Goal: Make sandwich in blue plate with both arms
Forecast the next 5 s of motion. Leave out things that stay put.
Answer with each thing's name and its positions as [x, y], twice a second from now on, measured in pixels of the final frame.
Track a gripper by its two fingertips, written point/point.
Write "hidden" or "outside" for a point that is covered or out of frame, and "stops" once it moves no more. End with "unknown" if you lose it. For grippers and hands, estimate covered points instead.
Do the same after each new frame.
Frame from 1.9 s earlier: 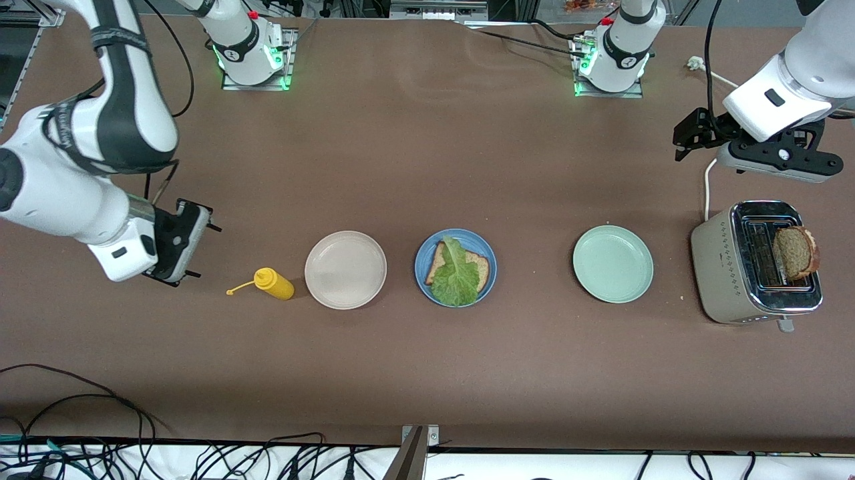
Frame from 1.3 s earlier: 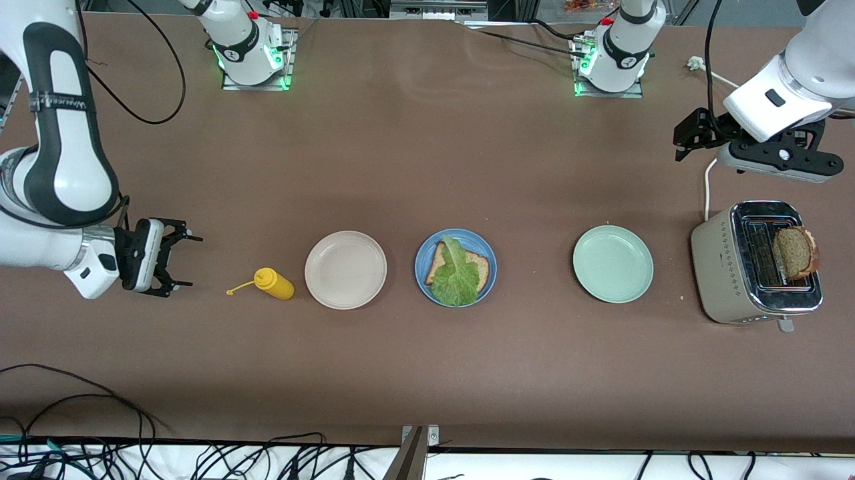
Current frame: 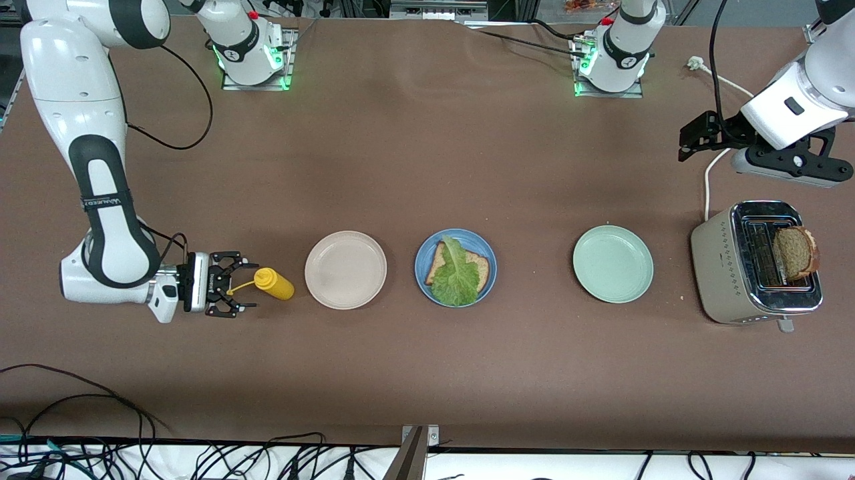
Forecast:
yellow mustard bottle: [272, 283] [272, 283] [272, 283] [275, 291] [294, 286] [313, 282] [332, 277] [370, 257] [375, 263] [373, 272] [373, 273]
robot's right gripper: [254, 302]/[256, 266] [273, 305]/[275, 270] [280, 306]/[282, 272] [288, 302]/[290, 285] [282, 302]/[285, 290] [285, 294]/[288, 283] [301, 282]/[305, 271] [337, 262]/[339, 252] [352, 269]/[354, 260] [343, 280]/[344, 272] [342, 280]/[343, 272]

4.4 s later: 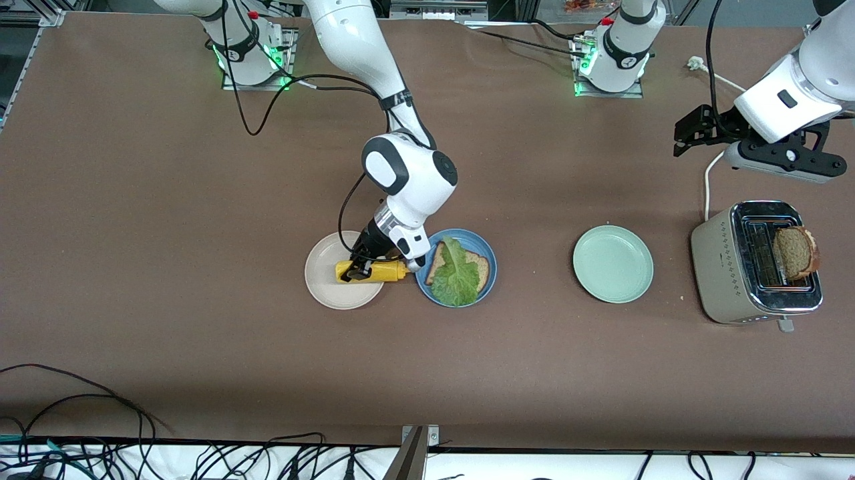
yellow mustard bottle: [373, 272] [373, 273] [373, 273] [362, 280] [355, 280] [327, 280] [289, 281] [265, 279] [257, 274] [253, 271] [251, 265]
robot's right gripper: [344, 279]/[345, 271] [342, 280]/[343, 272] [344, 281]/[345, 273] [334, 286]/[337, 278] [324, 283]/[329, 273] [305, 285]/[310, 274] [288, 281]/[291, 270] [270, 277]/[271, 267] [266, 275]/[266, 265] [267, 275]/[266, 264] [259, 291]/[256, 257]

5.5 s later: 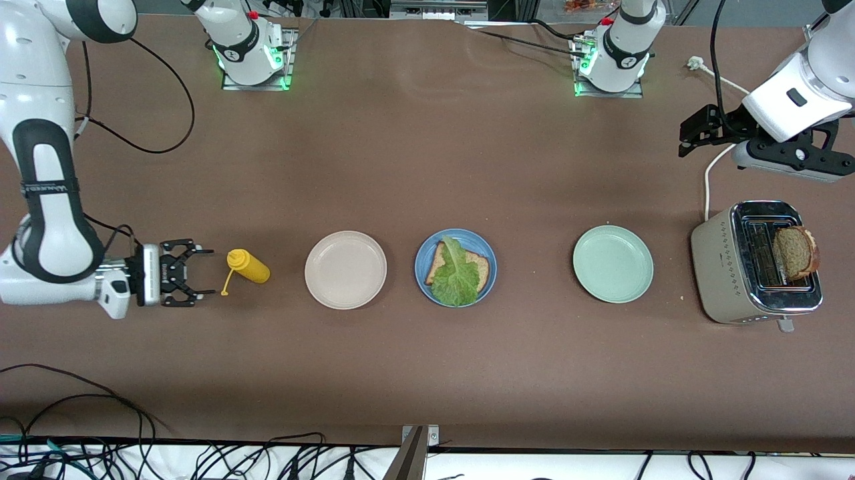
robot's left gripper: [682, 152]/[737, 163] [683, 152]/[737, 163] [683, 152]/[738, 163] [684, 152]/[738, 163] [684, 152]/[738, 164] [684, 152]/[738, 164] [698, 159]/[753, 168] [742, 187]/[794, 188] [780, 223]/[827, 216] [780, 246]/[823, 241] [783, 243]/[828, 242]
robot's right gripper: [213, 289]/[212, 252] [155, 277]/[163, 239] [135, 252]/[157, 220] [122, 217]/[161, 198] [108, 189]/[159, 180] [78, 187]/[133, 179] [75, 186]/[131, 179] [62, 185]/[118, 179] stops

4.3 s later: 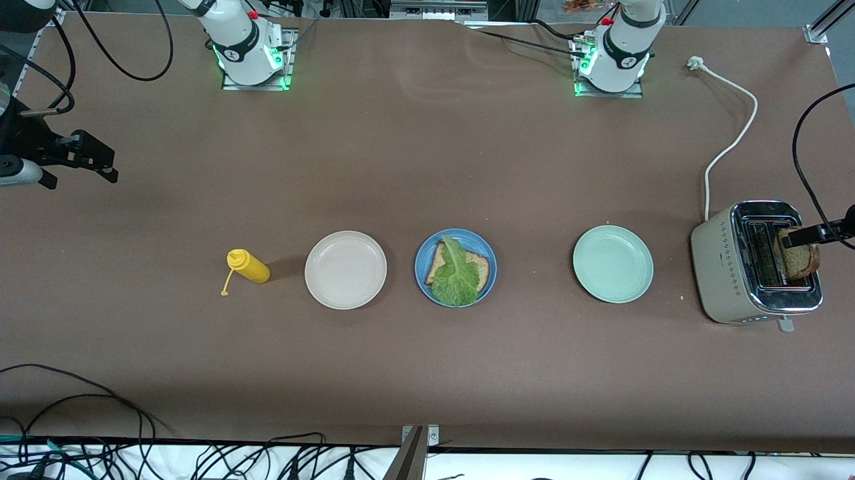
toasted bread slice: [795, 253] [795, 253] [795, 253] [795, 254] [793, 255] [792, 257] [770, 255] [720, 249] [653, 220] [612, 214] [590, 212]
robot's left gripper: [788, 242]/[831, 234] [779, 245]/[823, 243] [783, 243]/[828, 242] [780, 246]/[813, 246] [789, 247]/[796, 247] [790, 250]/[797, 251] [786, 238]/[791, 239] [746, 228]/[753, 230] [678, 203]/[683, 206] [628, 196]/[632, 199] [606, 202]/[609, 205]
robot's right gripper: [57, 184]/[113, 178] [57, 184]/[112, 178] [56, 184]/[112, 178] [56, 183]/[112, 178] [56, 183]/[112, 178] [50, 182]/[106, 177] [40, 181]/[97, 177] stops

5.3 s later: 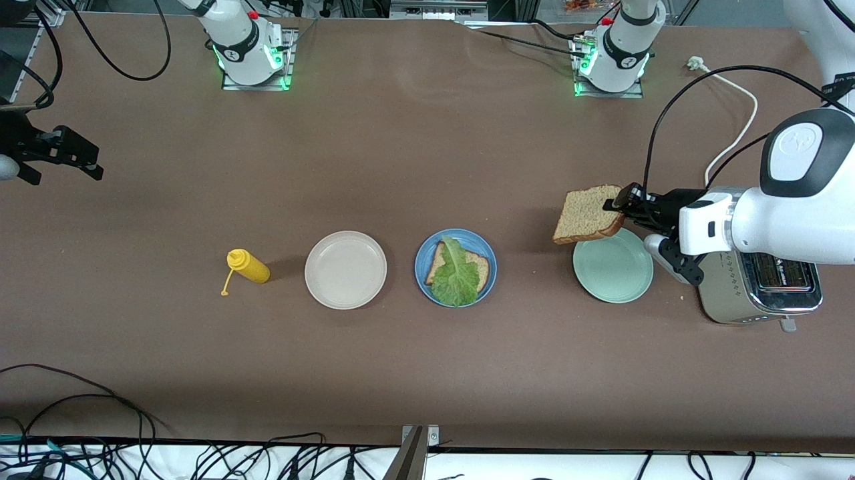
toasted bread slice: [589, 213] [584, 215] [584, 215] [582, 215] [575, 215] [573, 215] [571, 215] [527, 210] [478, 242] [458, 259] [444, 259]
robot's left gripper: [606, 204]/[609, 207] [602, 205]/[604, 208] [601, 205]/[604, 208] [600, 205]/[603, 208] [594, 206]/[597, 208] [592, 207]/[594, 210] [589, 206]/[592, 209] [563, 205]/[565, 208] [496, 234]/[498, 236] [476, 259]/[477, 260] [457, 253]/[458, 255]

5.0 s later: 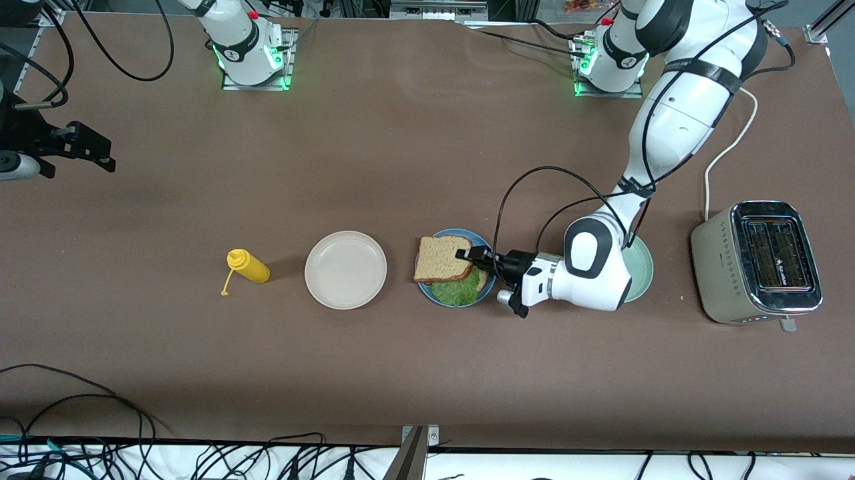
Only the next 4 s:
robot's left gripper: [457, 253]/[458, 254] [469, 261]/[471, 264] [480, 264]/[490, 279] [504, 260]/[522, 278] [540, 251]/[569, 269] [593, 210]/[637, 227] [654, 162]/[707, 174] [662, 158]/[715, 168] [670, 159]/[723, 168]

